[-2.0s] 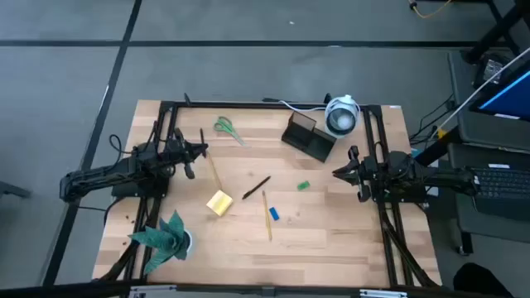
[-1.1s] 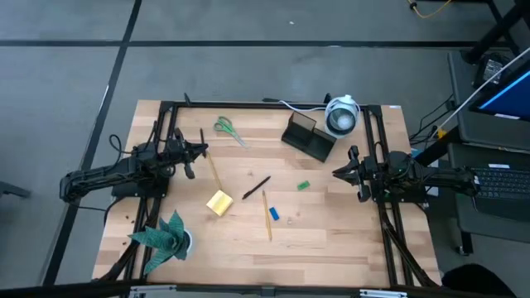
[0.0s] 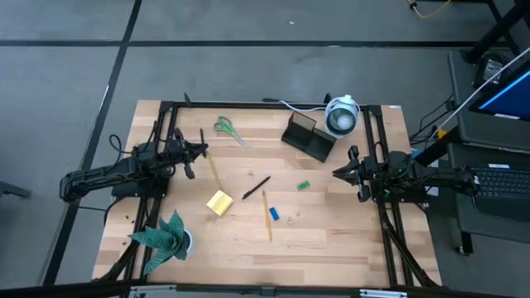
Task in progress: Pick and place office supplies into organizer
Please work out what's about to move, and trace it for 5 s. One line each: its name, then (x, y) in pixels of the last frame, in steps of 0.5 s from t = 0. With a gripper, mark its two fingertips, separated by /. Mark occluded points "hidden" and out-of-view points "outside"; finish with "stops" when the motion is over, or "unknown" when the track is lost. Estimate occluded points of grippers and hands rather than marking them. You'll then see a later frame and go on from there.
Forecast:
robot's left gripper: (209, 146)/(209, 146) (209, 146)/(209, 146) (209, 146)/(209, 146) (209, 146)/(209, 146) (209, 146)/(209, 146) (209, 146)/(209, 146) (209, 146)/(209, 146) (209, 146)/(209, 146) (209, 146)/(209, 146) (209, 146)/(209, 147) (211, 158)/(211, 158)

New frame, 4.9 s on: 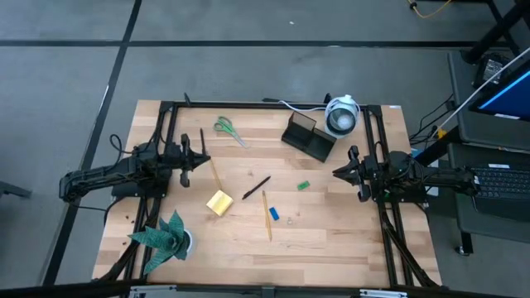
robot's left gripper: (211, 158)/(211, 158) (211, 156)/(211, 157) (210, 151)/(210, 151) (214, 151)/(214, 152) (218, 148)/(218, 149) (223, 153)/(223, 153) (223, 152)/(223, 152) (223, 150)/(223, 151) (223, 150)/(223, 153) stops
robot's right gripper: (334, 175)/(333, 173) (334, 175)/(333, 173) (339, 170)/(339, 170) (328, 163)/(328, 163) (318, 161)/(318, 161) (309, 168)/(309, 168) (305, 169)/(305, 169) (303, 168)/(303, 165) (302, 173)/(302, 167) (303, 182)/(302, 176) (303, 186)/(301, 180)

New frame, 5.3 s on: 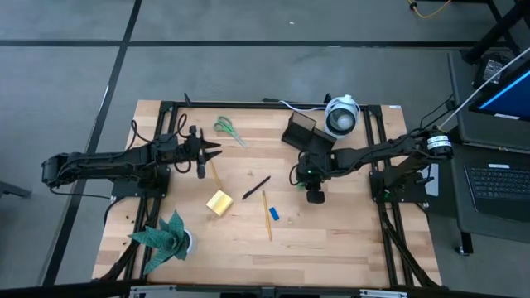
robot's right gripper: (302, 187)/(302, 181) (300, 187)/(300, 181) (299, 184)/(298, 183) (300, 190)/(299, 176) (305, 191)/(303, 178) (305, 193)/(304, 182) (305, 189)/(304, 180) (305, 186)/(304, 181) (302, 183)/(302, 179) (298, 169)/(298, 165) (295, 150)/(296, 146)

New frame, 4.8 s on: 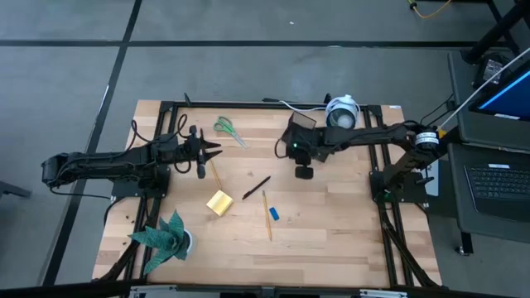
robot's left gripper: (222, 146)/(223, 151) (222, 146)/(223, 151) (222, 146)/(223, 151) (222, 146)/(223, 151) (222, 146)/(223, 151) (222, 146)/(223, 151) (222, 146)/(223, 151) (220, 140)/(221, 145) (217, 140)/(219, 144) (208, 139)/(211, 142) (198, 135)/(202, 137)
robot's right gripper: (295, 158)/(295, 154) (291, 141)/(292, 137) (292, 140)/(294, 136) (293, 138)/(295, 134) (294, 138)/(295, 135) (293, 139)/(296, 134) (291, 139)/(294, 132) (288, 136)/(289, 134) (288, 132)/(288, 131) (281, 138)/(281, 137) (280, 134)/(280, 134)

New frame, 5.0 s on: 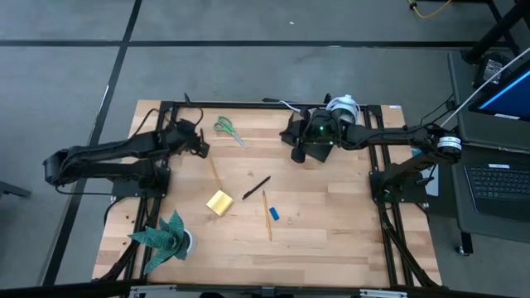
black pen: (203, 143) (203, 143) (203, 143) (202, 143) (202, 143) (203, 143) (205, 143) (212, 140) (222, 134) (231, 134) (241, 138)
robot's left gripper: (198, 135)/(202, 137) (199, 141)/(204, 143) (201, 143)/(206, 144) (202, 142)/(207, 143) (201, 144)/(206, 145) (202, 145)/(204, 146) (204, 146)/(205, 146) (213, 142)/(213, 143) (221, 134)/(222, 135) (230, 134)/(230, 135) (239, 140)/(240, 141)
robot's right gripper: (280, 134)/(280, 134) (281, 136)/(281, 135) (282, 137)/(282, 136) (282, 137)/(282, 136) (282, 137)/(282, 136) (282, 138)/(282, 136) (278, 140)/(278, 139) (276, 144)/(276, 143) (268, 147)/(268, 145) (266, 152)/(265, 143) (266, 154)/(265, 145)

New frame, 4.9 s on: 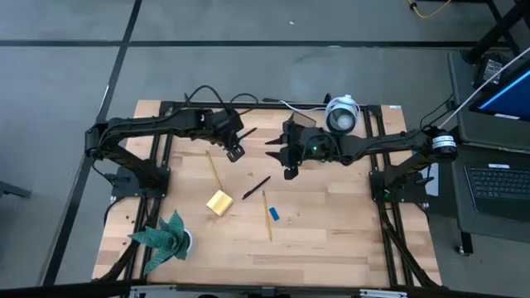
black pen: (239, 138) (249, 139) (258, 142) (259, 145) (259, 144) (259, 144) (260, 142) (263, 136) (270, 125) (276, 110) (285, 106)
robot's left gripper: (238, 140)/(239, 141) (247, 141)/(248, 142) (253, 142)/(253, 143) (254, 146)/(254, 147) (254, 146)/(254, 147) (254, 145)/(255, 147) (254, 143)/(254, 146) (248, 127)/(248, 131) (242, 117)/(244, 120) (241, 119)/(242, 122) (233, 120)/(235, 122)
robot's right gripper: (266, 153)/(265, 144) (263, 154)/(262, 146) (259, 151)/(258, 144) (258, 148)/(257, 140) (258, 146)/(257, 140) (258, 145)/(257, 142) (260, 142)/(259, 140) (267, 136)/(267, 134) (272, 126)/(273, 124) (277, 117)/(278, 115) (279, 114)/(280, 112)

